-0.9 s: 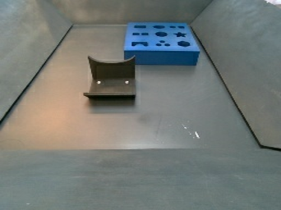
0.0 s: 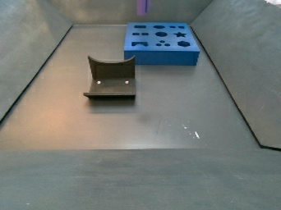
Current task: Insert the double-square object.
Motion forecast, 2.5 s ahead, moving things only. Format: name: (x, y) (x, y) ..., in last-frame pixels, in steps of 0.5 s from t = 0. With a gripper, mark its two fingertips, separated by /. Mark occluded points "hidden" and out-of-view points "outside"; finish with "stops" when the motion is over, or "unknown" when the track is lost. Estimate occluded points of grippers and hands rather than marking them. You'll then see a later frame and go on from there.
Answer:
purple double-square object: (144, 0) (145, 6) (148, 13) (143, 17) (139, 22) (140, 33)
robot gripper: outside (145, 4)/(141, 1) (145, 11)/(143, 8) (139, 17)/(138, 14) (134, 23)/(134, 20) (135, 35)/(135, 32)

